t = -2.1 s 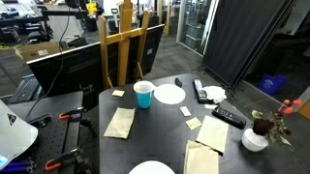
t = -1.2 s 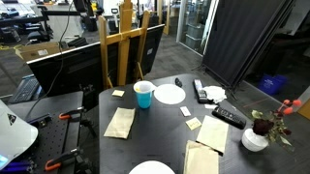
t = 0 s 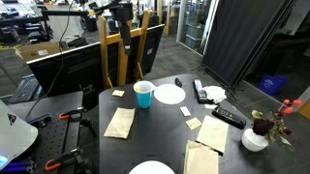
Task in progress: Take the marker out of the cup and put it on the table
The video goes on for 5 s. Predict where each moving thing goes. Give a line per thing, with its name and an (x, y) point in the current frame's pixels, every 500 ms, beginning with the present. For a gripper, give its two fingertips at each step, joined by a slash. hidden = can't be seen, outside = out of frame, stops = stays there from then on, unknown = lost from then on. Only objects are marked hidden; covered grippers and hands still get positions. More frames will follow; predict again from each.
gripper: (129, 54)/(126, 47) (138, 64)/(135, 56) (142, 71)/(138, 62) (143, 73)/(139, 65) (142, 75)/(138, 67) (144, 79)/(141, 73) (146, 83)/(144, 77) (145, 85)/(144, 80) (145, 88)/(144, 83) (145, 91)/(144, 87) (143, 94)/(142, 90)

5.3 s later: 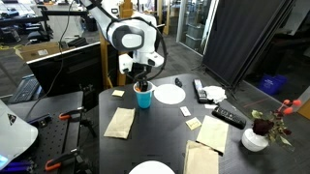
orange marker: (143, 97) (143, 96) (142, 92) (141, 82) (141, 71) (142, 62) (149, 60) (157, 67) (156, 77) (155, 84) (157, 87)
gripper: (143, 95)/(141, 91) (143, 95)/(142, 93) (143, 92)/(142, 90) (142, 81)/(141, 79) (141, 70)/(141, 68) (142, 59)/(141, 58) (148, 57)/(147, 55) (160, 66)/(158, 64) (158, 77)/(156, 75) (155, 86)/(153, 83) (157, 87)/(155, 84)

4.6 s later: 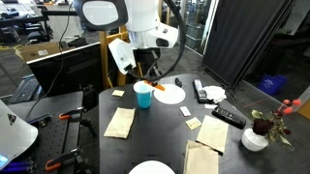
orange marker: (155, 85) (158, 88) (164, 97) (167, 104) (166, 109) (165, 113) (164, 117) (160, 118) (155, 118) (149, 114) (145, 110)
gripper: (155, 86)/(153, 83) (158, 88)/(156, 85) (166, 98)/(164, 94) (168, 106)/(166, 102) (165, 114)/(163, 110) (164, 118)/(162, 115) (164, 120)/(162, 117) (167, 124)/(160, 114) (173, 117)/(160, 102) (168, 101)/(154, 87) (159, 87)/(145, 73)

